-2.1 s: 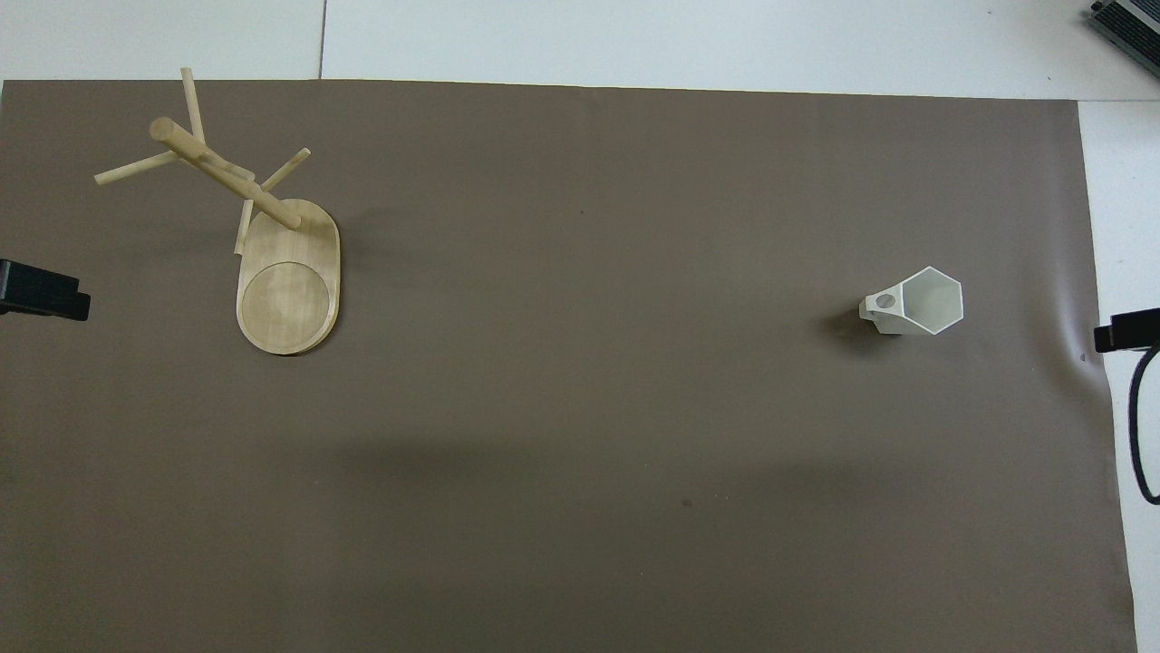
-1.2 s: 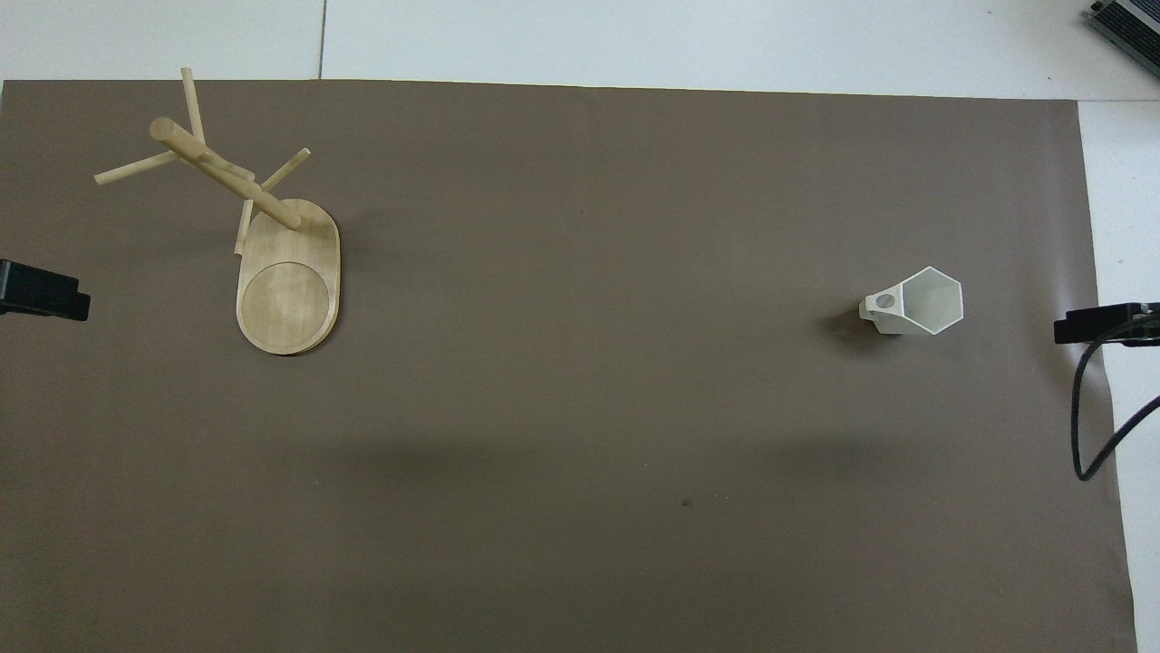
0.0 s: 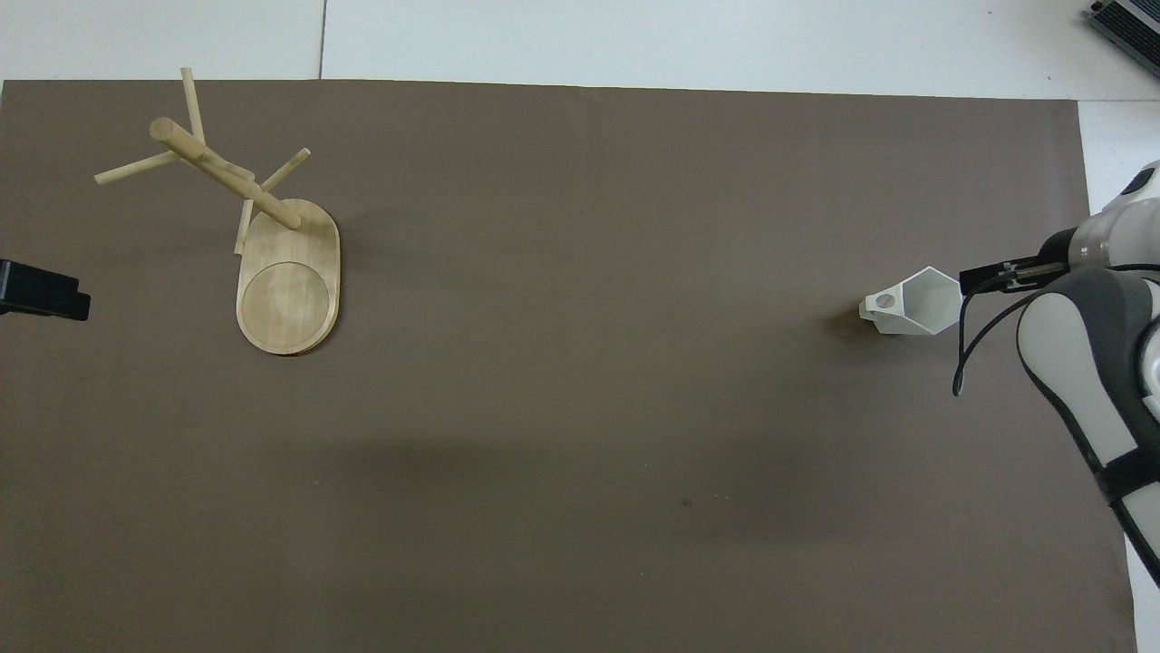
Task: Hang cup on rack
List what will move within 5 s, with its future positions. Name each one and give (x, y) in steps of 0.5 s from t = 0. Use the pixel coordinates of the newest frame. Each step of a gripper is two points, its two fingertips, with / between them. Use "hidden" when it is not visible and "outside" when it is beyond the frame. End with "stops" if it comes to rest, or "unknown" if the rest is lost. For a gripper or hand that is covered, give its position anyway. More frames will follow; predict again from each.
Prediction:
white hexagonal cup: (915, 303) (915, 303) (915, 303) (915, 303) (917, 303) (919, 304) (918, 301) (939, 284) (910, 275) (794, 273) (666, 272)
robot's left gripper: (73, 306)/outside (73, 306)/outside (80, 307)/outside (80, 311)/outside (81, 311)/outside (80, 311)/outside (83, 311)/outside (83, 311)/outside (93, 306)/outside (101, 297)/outside (137, 271)/(43, 304)
robot's right gripper: (1037, 274)/(964, 283) (1020, 276)/(950, 290) (996, 287)/(931, 299) (990, 293)/(926, 301) (967, 299)/(936, 300) (951, 299)/(948, 299) (947, 301)/(944, 301) (976, 281)/(973, 281) (945, 273)/(942, 272) (831, 268)/(828, 267) (711, 274)/(708, 274)

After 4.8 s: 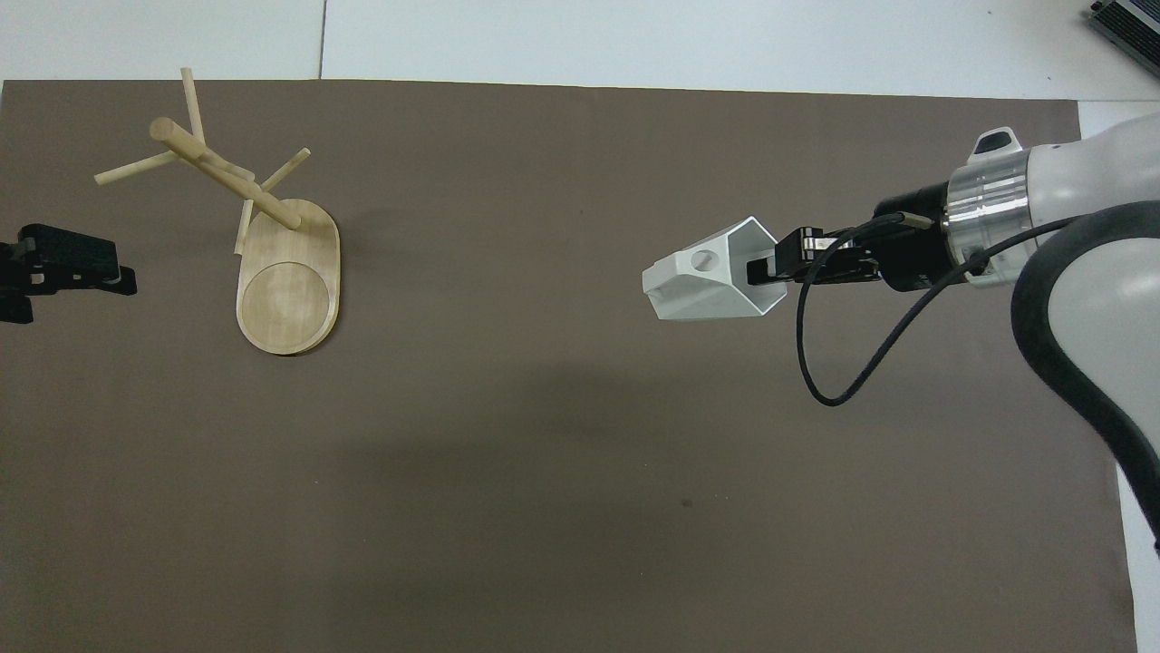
white hexagonal cup: (718, 274) (593, 271) (494, 270) (458, 273) stops
robot's left gripper: (122, 281)/(23, 308) (183, 271)/(88, 295) (306, 303)/(215, 284) (305, 349)/(240, 284) (331, 348)/(289, 262) (373, 339)/(336, 249) (389, 347)/(365, 252) (402, 342)/(383, 247) (421, 327)/(400, 235) (435, 327)/(414, 234) (447, 320)/(431, 246)
robot's right gripper: (755, 274)/(752, 274) (643, 276)/(641, 276) (529, 282)/(526, 281) (507, 284)/(504, 283) stops

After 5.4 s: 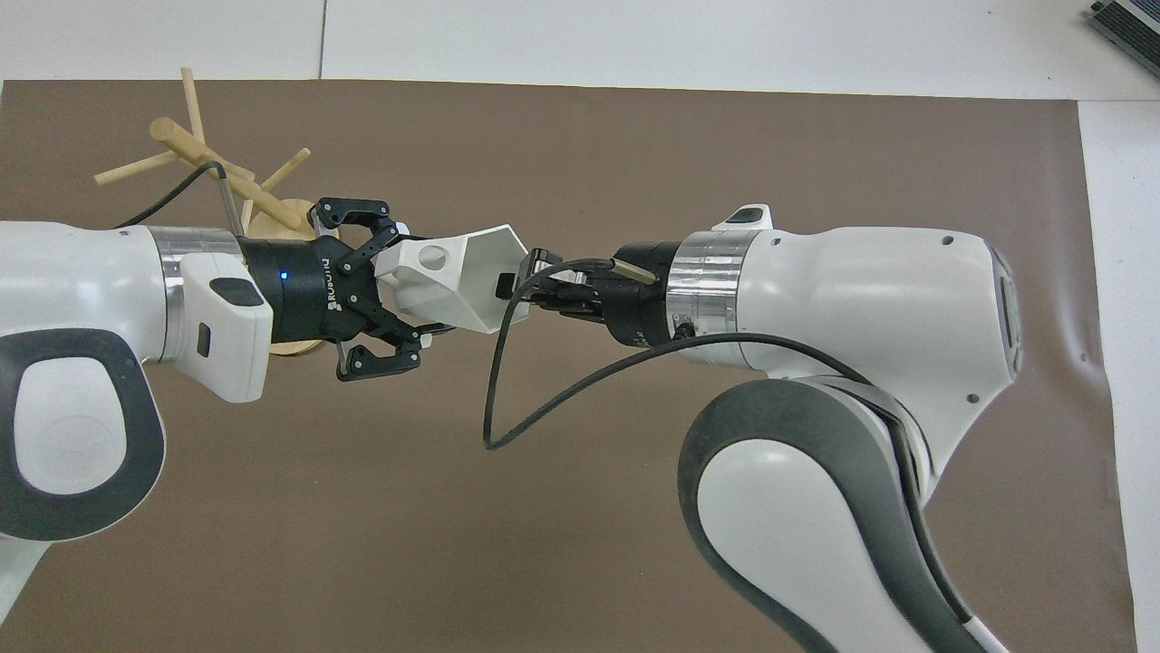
white hexagonal cup: (453, 279) (468, 274) (474, 271) (476, 268) (474, 263) (440, 241) (397, 216) (342, 195) (311, 185) (301, 188) (287, 193)
robot's left gripper: (447, 320)/(431, 246) (465, 324)/(448, 255) (467, 325)/(449, 255) (467, 323)/(449, 253) (466, 320)/(446, 252) (433, 300)/(405, 239) (395, 267)/(356, 220) (368, 245)/(322, 213) (334, 235)/(286, 208) (333, 234)/(285, 214) (314, 242)/(266, 227)
robot's right gripper: (504, 288)/(501, 287) (504, 310)/(473, 295) (524, 316)/(467, 288) (555, 320)/(489, 284) (682, 302)/(628, 254) (866, 322)/(797, 290) (974, 312)/(887, 294) (1079, 295)/(986, 285) outside/(1070, 262) outside/(1091, 263) outside/(1074, 270)

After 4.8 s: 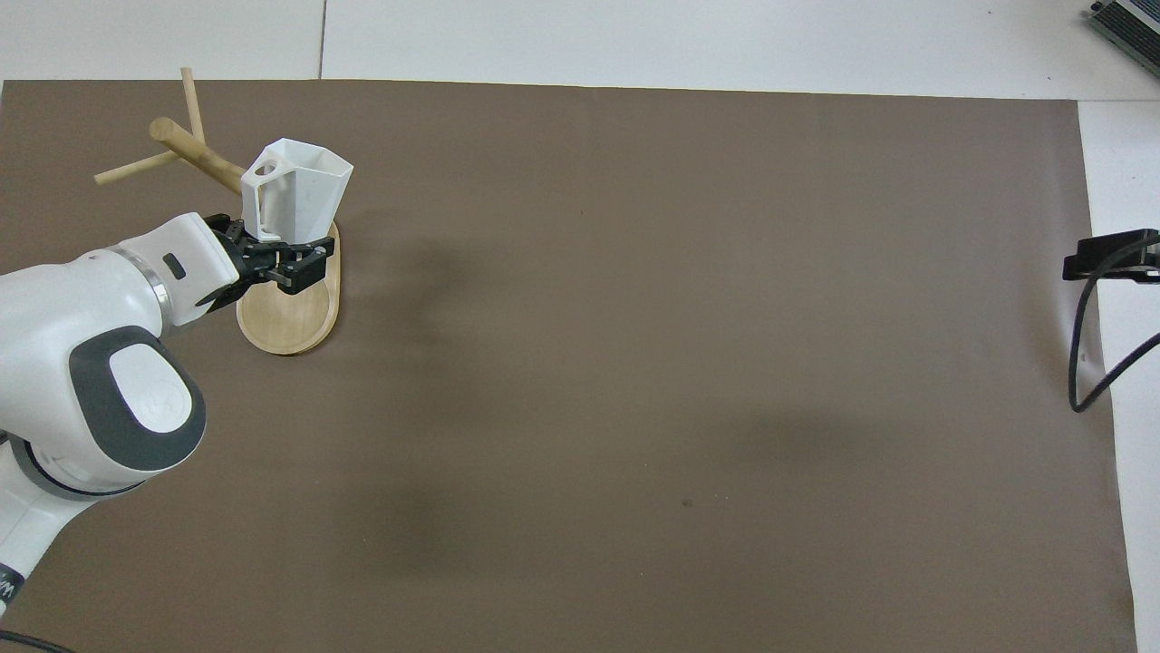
white hexagonal cup: (295, 192) (276, 194) (274, 196) (279, 195) (283, 191) (279, 187) (272, 189) (250, 185) stops
robot's left gripper: (325, 241)/(277, 223) (312, 241)/(265, 229) (314, 239)/(269, 234) (319, 239)/(274, 235) (325, 233)/(279, 229) (324, 229)/(279, 228) (320, 227)/(277, 231) (296, 225)/(253, 231) (299, 226)/(256, 232) (302, 224)/(243, 233) (262, 228)/(196, 228)

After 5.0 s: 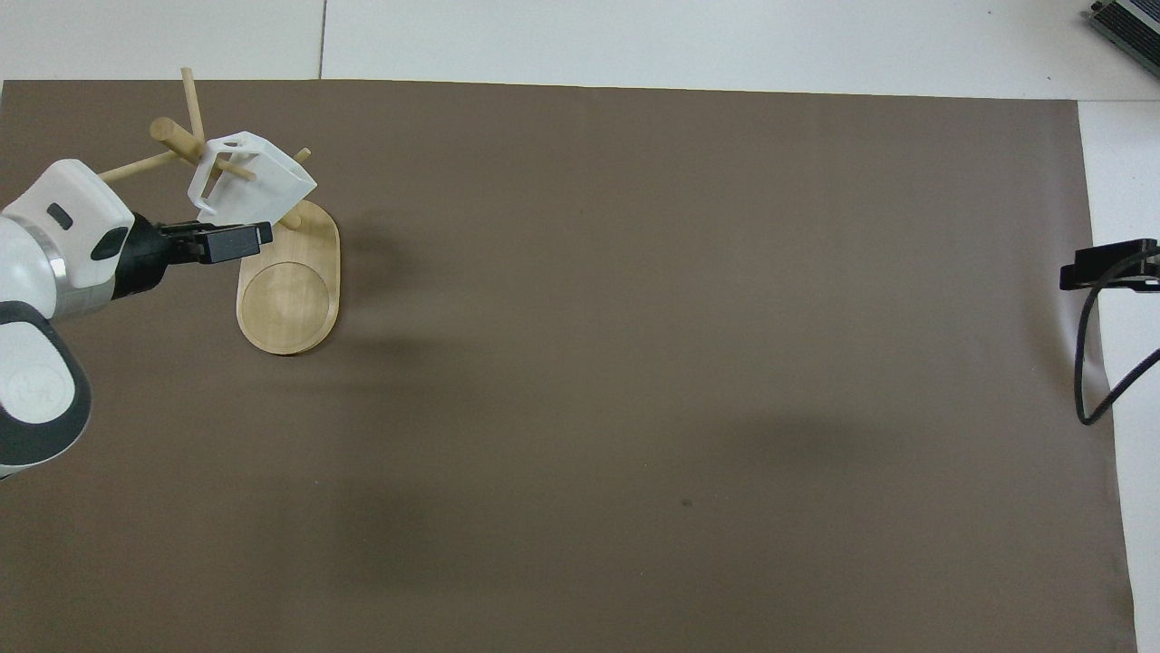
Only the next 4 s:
robot's left gripper: (258, 230)/(192, 228) (54, 262)/outside outside (20, 346)/outside outside (36, 319)/outside (54, 311)/outside (29, 311)/outside (45, 311)/outside

